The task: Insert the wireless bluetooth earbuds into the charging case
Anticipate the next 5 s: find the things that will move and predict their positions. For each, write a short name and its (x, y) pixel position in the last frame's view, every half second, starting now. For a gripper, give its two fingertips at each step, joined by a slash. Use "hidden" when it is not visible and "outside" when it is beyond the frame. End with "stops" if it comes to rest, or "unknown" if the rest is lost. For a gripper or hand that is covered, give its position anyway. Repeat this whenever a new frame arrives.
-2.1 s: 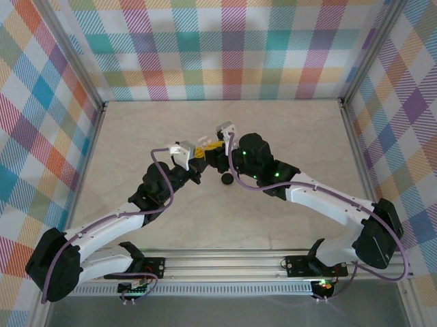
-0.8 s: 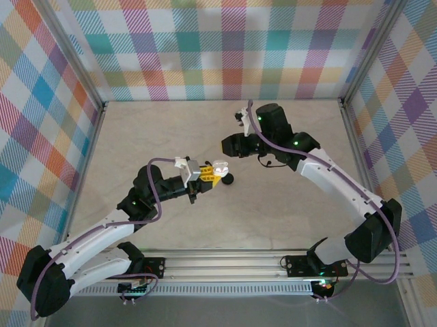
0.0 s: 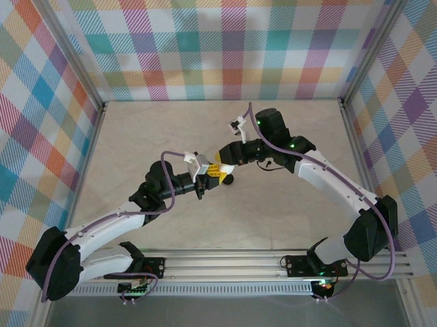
white charging case: (226, 168) (218, 157) (217, 155) (216, 153) (215, 150) (216, 146) (191, 152) (178, 158) (171, 162) stops
robot's left gripper: (223, 170)/(224, 171) (216, 161)/(217, 162) (206, 155)/(207, 155) (214, 158)/(215, 159) (214, 157)/(215, 159) (196, 153)/(212, 162) (157, 169)/(183, 169) (149, 186)/(174, 183) (144, 194)/(168, 191) (152, 197)/(175, 193) (166, 192)/(189, 190)
robot's right gripper: (215, 159)/(218, 158) (235, 151)/(241, 148) (229, 151)/(232, 148) (220, 159)/(220, 155) (219, 157)/(219, 156) (220, 153)/(221, 152) (195, 155)/(197, 155) (175, 165)/(176, 166) (173, 164)/(177, 165) (174, 161)/(183, 161) (215, 154)/(224, 157)

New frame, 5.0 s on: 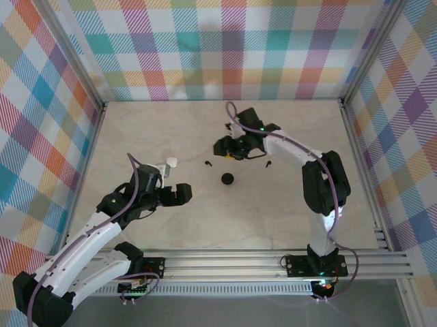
robot's left gripper: (166, 192)/(188, 190) (184, 195)/(201, 194) (187, 193)/(203, 192) (186, 190)/(200, 189) (180, 187)/(196, 185) (182, 175)/(195, 180) (198, 175)/(206, 179) (204, 174)/(209, 177) (207, 172)/(212, 173) (209, 173)/(210, 174) (199, 177)/(200, 177)
robot's right gripper: (214, 154)/(223, 156) (222, 176)/(235, 172) (222, 181)/(235, 170) (226, 183)/(233, 175) (223, 183)/(228, 175) (210, 181)/(214, 170) (210, 177)/(214, 165) (211, 180)/(213, 167) (210, 179)/(213, 167) (210, 178)/(213, 166) (213, 178)/(221, 159)

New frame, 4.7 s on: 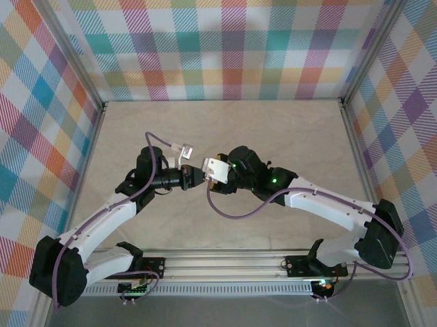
robot's left gripper: (209, 173)/(210, 174) (192, 179)/(193, 180) (188, 179)/(189, 181) (188, 180)/(189, 182) (190, 183)/(190, 186) (187, 180)/(188, 182) (190, 181)/(191, 183) (193, 182)/(194, 183) (196, 181)/(197, 183) stops
robot's right gripper: (210, 181)/(215, 163) (212, 172)/(219, 156) (202, 178)/(206, 166) (198, 177)/(202, 164) (192, 162)/(198, 151) (206, 150)/(215, 142) (259, 147)/(269, 150) (269, 158)/(277, 161) (268, 161)/(275, 164) (268, 162)/(273, 164) (261, 161)/(269, 165)

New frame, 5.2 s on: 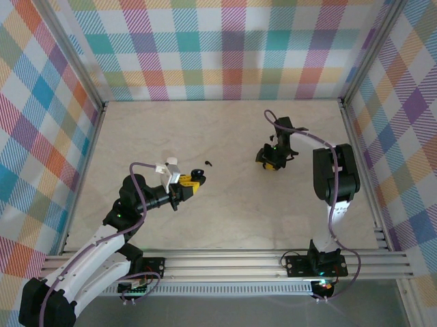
round black charging case: (198, 176) (197, 177) (196, 177) (196, 178) (196, 178) (199, 177) (200, 174) (198, 168) (193, 166) stops
black earbud: (264, 166) (264, 166) (264, 166) (263, 165) (262, 165) (259, 161) (251, 152) (232, 149) (214, 149) (202, 154) (197, 156)
robot's left gripper: (196, 181)/(197, 182) (195, 181)/(196, 183) (195, 181)/(196, 183) (195, 182)/(196, 184) (194, 183)/(196, 185) (197, 182)/(198, 183) (199, 178)/(200, 180) (197, 173)/(198, 175) (193, 171)/(194, 173) stops
robot's right gripper: (259, 162)/(266, 166) (260, 161)/(268, 165) (262, 159)/(269, 161) (262, 163)/(265, 164) (262, 162)/(263, 162) (260, 159)/(260, 159) (252, 149)/(252, 149) (236, 146)/(236, 146) (218, 147)/(218, 147) (204, 153)/(205, 152) (200, 155)/(200, 154)

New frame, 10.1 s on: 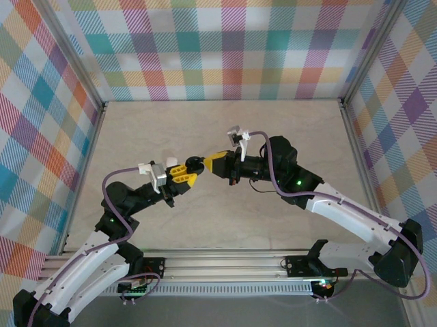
round black charging case: (195, 166) (194, 166) (194, 167) (195, 168) (194, 167) (189, 173) (190, 178) (191, 184) (192, 186) (195, 184) (198, 182)
black earbud: (201, 161) (201, 166) (201, 167) (200, 168) (198, 169) (193, 174) (194, 180) (194, 185) (196, 187) (199, 185) (202, 183)
black earbud: hidden hidden hidden hidden (208, 163) (208, 163) (208, 163) (208, 163) (212, 166) (223, 172) (233, 178)
robot's left gripper: (194, 170)/(195, 173) (194, 171)/(195, 174) (194, 172)/(195, 175) (194, 173)/(195, 175) (193, 172)/(194, 174) (189, 178)/(190, 180) (188, 191)/(189, 193) (187, 193)/(188, 195) (193, 189)/(194, 190) (192, 186)/(194, 188) (191, 184)/(193, 186)
robot's right gripper: (205, 162)/(205, 162) (204, 166)/(205, 165) (204, 167)/(205, 166) (203, 170)/(204, 167) (204, 170)/(211, 160) (214, 151)/(224, 147) (198, 155)/(208, 153) (197, 159)/(205, 157) (203, 161)/(211, 157) (208, 164)/(212, 161) (219, 169)/(221, 168)

